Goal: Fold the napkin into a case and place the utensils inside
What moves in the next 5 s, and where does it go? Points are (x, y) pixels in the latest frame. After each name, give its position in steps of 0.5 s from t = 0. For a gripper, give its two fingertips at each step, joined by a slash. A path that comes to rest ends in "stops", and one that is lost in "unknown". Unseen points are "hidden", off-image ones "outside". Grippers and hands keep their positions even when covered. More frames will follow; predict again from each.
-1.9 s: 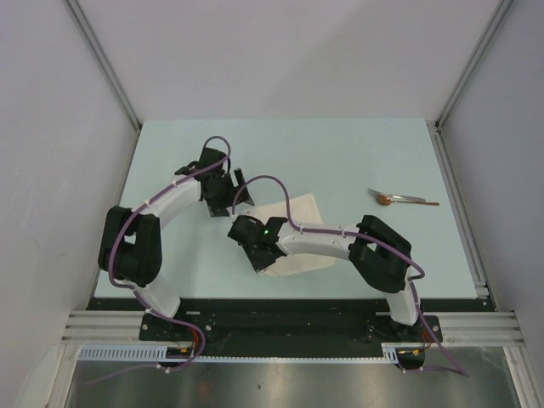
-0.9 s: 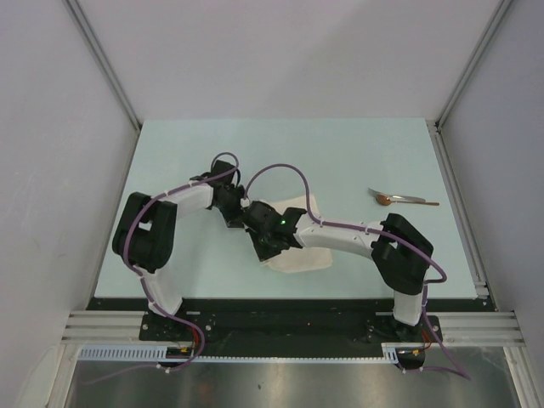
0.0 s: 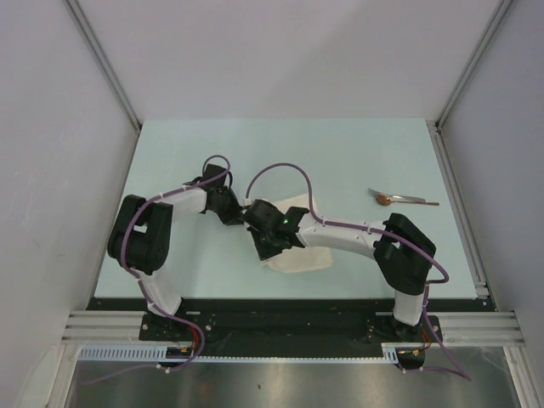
white cloth napkin: (289, 235) (225, 237) (178, 237) (200, 242) (236, 239) (248, 232) (249, 231) (252, 233) (259, 236) stops
robot's left gripper: (247, 221)/(247, 221) (212, 202)/(212, 202) (152, 187)/(152, 187) (238, 213)/(238, 213) (270, 217)/(270, 217) (266, 180)/(289, 176) (251, 210)/(270, 207) (232, 215)/(251, 210) (217, 217)/(235, 206) (179, 211)/(197, 194) (150, 217)/(170, 195)
robot's right gripper: (262, 257)/(262, 257) (221, 256)/(221, 256) (154, 256)/(154, 256) (240, 263)/(240, 263) (268, 266)/(269, 266) (299, 256)/(313, 258) (288, 237)/(303, 237) (293, 248)/(293, 248) (305, 255)/(308, 255) (266, 226)/(283, 222) (221, 256)/(233, 250)

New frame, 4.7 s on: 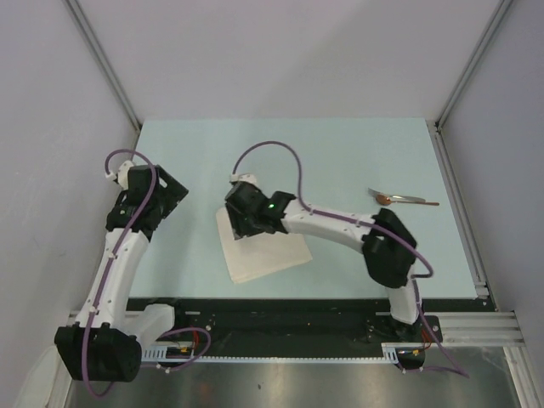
white cloth napkin: (263, 238) (263, 238) (264, 238) (269, 236) (273, 233) (276, 232) stops
robot's left gripper: (162, 211)/(181, 190) (151, 217)/(171, 195) (155, 217)/(175, 195) (185, 219)/(205, 203) (213, 216)/(229, 204) (228, 213)/(236, 208) (246, 217)/(248, 216) (228, 207)/(229, 206) (231, 219)/(231, 219) (246, 206)/(246, 206) (255, 205)/(255, 205)
robot's right gripper: (238, 233)/(254, 228) (221, 257)/(232, 252) (230, 254)/(233, 253) (240, 249)/(240, 249) (256, 236)/(256, 236) (271, 232)/(271, 232) (276, 234)/(276, 234) (276, 233)/(276, 233) (276, 234)/(276, 234) (275, 234)/(275, 234) (272, 233)/(280, 235)

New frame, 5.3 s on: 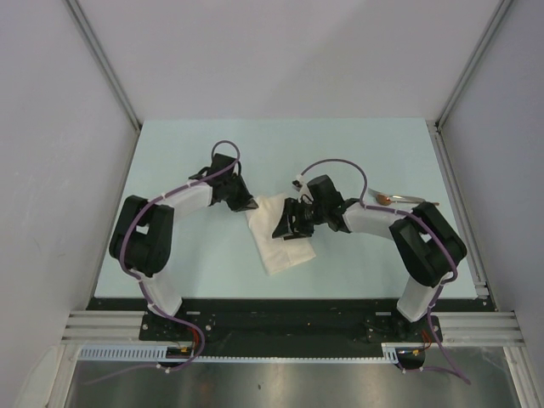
robot's right gripper: (273, 236)/(283, 238) (271, 223)/(281, 223) (266, 214)/(276, 213) (263, 213)/(265, 213) (253, 212)/(253, 212) (257, 215)/(263, 216) (274, 241)/(285, 243) (278, 252)/(284, 252) (282, 254)/(282, 254) (281, 250)/(289, 249) (263, 242)/(267, 242)

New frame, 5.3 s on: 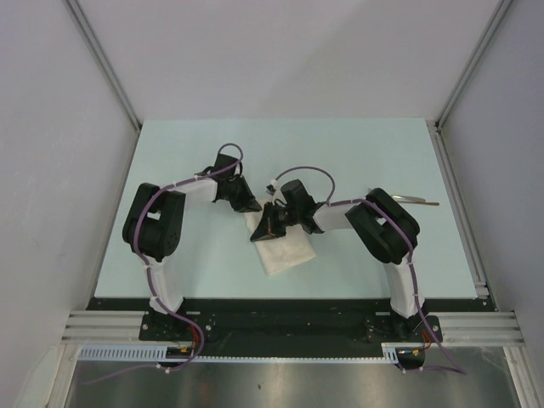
robot's left gripper: (260, 209)/(261, 209) (260, 210)/(260, 210) (260, 210)/(260, 210) (260, 210)/(260, 210) (260, 210)/(260, 210) (256, 207)/(259, 205) (272, 228)/(287, 224) (278, 238)/(292, 238) (281, 255)/(300, 262) (290, 261)/(308, 271) (294, 270)/(302, 275)
robot's right gripper: (251, 239)/(251, 239) (250, 234)/(250, 234) (255, 249)/(255, 249) (261, 268)/(261, 268) (266, 284)/(266, 284) (297, 238)/(298, 238) (311, 235)/(323, 239) (306, 248)/(308, 249) (296, 258)/(305, 262) (332, 237)/(345, 245) (328, 239)/(342, 248)

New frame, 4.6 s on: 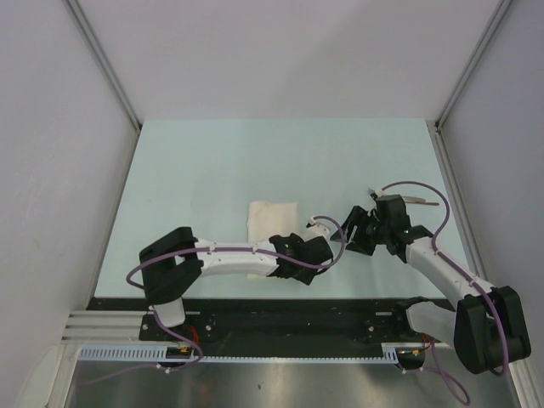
robot's left gripper: (290, 263)/(307, 273) (295, 270)/(299, 273) (290, 266)/(290, 266) (288, 266)/(288, 266) (287, 264)/(287, 264) (286, 264)/(286, 264) (284, 266)/(284, 266) (285, 267)/(285, 267) (288, 272)/(291, 274) (274, 231)/(275, 231) (267, 221)/(267, 221)
robot's right gripper: (332, 238)/(346, 246) (325, 240)/(340, 249) (302, 227)/(319, 236) (285, 224)/(300, 234) (283, 227)/(297, 236) (278, 237)/(292, 246) (286, 227)/(294, 235) (291, 216)/(297, 223) (297, 222)/(297, 222) (297, 221)/(297, 221) (294, 218)/(294, 218)

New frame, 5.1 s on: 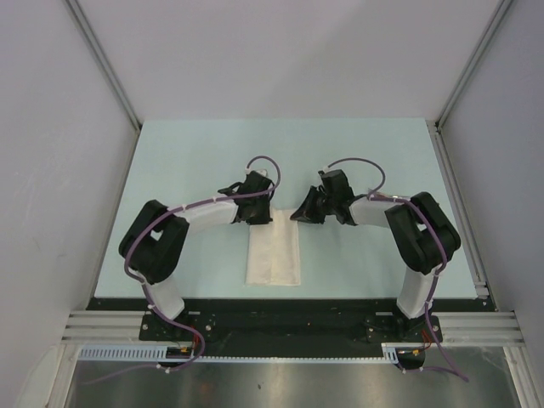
robot's left gripper: (268, 221)/(268, 221) (272, 224)/(272, 224) (269, 223)/(269, 223) (254, 241)/(254, 241) (261, 242)/(261, 242) (260, 238)/(260, 238) (215, 225)/(215, 225) (232, 246)/(232, 246) (252, 251)/(252, 251) (250, 244)/(250, 244) (238, 240)/(239, 238)
robot's right gripper: (292, 218)/(292, 218) (279, 217)/(279, 217) (279, 218)/(279, 218) (273, 221)/(273, 221) (272, 223)/(272, 223) (276, 220)/(276, 220) (272, 218)/(272, 218) (265, 220)/(265, 220) (267, 219)/(267, 219) (268, 219)/(268, 219) (263, 224)/(264, 224)

